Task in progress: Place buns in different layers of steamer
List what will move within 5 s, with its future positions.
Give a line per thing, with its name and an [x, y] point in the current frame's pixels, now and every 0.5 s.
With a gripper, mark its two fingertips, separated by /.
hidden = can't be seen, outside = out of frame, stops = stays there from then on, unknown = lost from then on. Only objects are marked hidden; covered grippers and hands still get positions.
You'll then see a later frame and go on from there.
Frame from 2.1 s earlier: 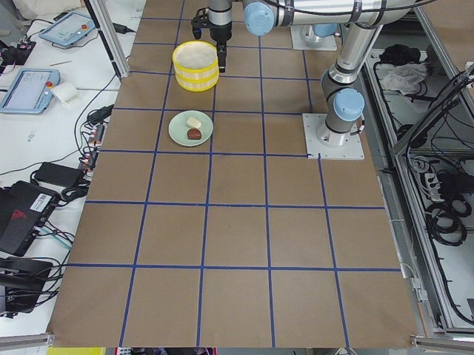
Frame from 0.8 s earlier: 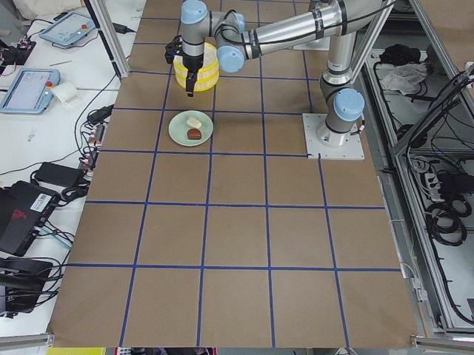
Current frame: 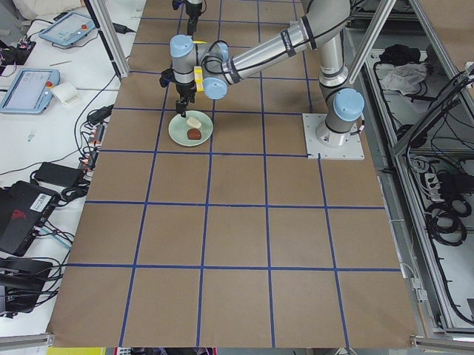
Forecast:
white bun: [193, 123] [193, 123] [193, 123] [191, 121] [189, 120] [186, 111] [183, 94] [183, 81] [183, 68] [182, 64] [181, 69]
yellow steamer layer: [196, 60] [196, 60] [196, 60] [195, 58] [194, 56] [194, 44] [196, 21] [198, 15] [201, 8] stops
robot's left gripper: [184, 116]/[192, 102] [186, 126]/[194, 113] [187, 129]/[195, 116] [188, 128]/[194, 118] [189, 123]/[190, 121] [182, 113]/[183, 111] [179, 89]/[180, 88] [183, 61]/[184, 60] [187, 56]/[188, 54] [187, 62]/[190, 56] [186, 65]/[192, 50]
robot's right gripper: [191, 40]/[195, 31] [192, 48]/[195, 39] [193, 50]/[196, 42] [196, 50]/[197, 46] [196, 48]/[197, 47] [196, 38]/[196, 37] [198, 9]/[198, 8] outside stops

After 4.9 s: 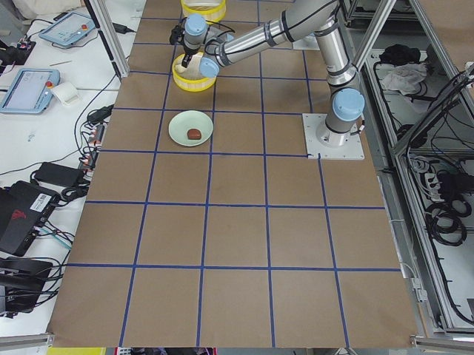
brown bun: [194, 134] [194, 134] [194, 134] [194, 134] [194, 134] [194, 134] [194, 134] [194, 134] [194, 134] [192, 129] [188, 122]
yellow steamer layer: [203, 6] [200, 8] [194, 20] [186, 40] [187, 50] [190, 56] [191, 57] [193, 58] stops
robot's left gripper: [186, 65]/[192, 52] [187, 70]/[194, 56] [187, 88]/[192, 74] [191, 114]/[191, 98] [196, 131]/[195, 116] [193, 138]/[192, 123] [195, 140]/[194, 125] [196, 141]/[195, 126] [198, 140]/[197, 130] [194, 131]/[193, 128] [190, 124]/[190, 121]
robot's right gripper: outside outside [195, 16]/[196, 15] [191, 33]/[191, 32] [193, 41]/[194, 40] [197, 46]/[198, 45] [199, 47]/[200, 47] [200, 48]/[201, 47] [201, 49]/[201, 48] [202, 50]/[202, 48] [199, 49]/[203, 41]

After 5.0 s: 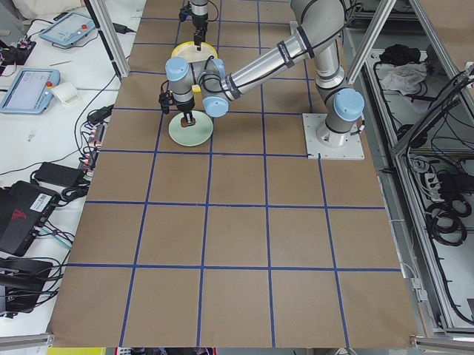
brown bun: [188, 122] [183, 99] [182, 64] [185, 59] [188, 63] [191, 66] stops
robot's left gripper: [190, 124]/[190, 121] [183, 103]/[183, 101] [182, 65]/[182, 63] [188, 56]/[188, 54] [191, 60]/[191, 52] [190, 60]/[190, 44] [193, 69]/[192, 54] [201, 73]/[200, 59] [207, 72]/[206, 58] stops
robot's right gripper: [199, 49]/[203, 41] [202, 19]/[205, 10] outside stops

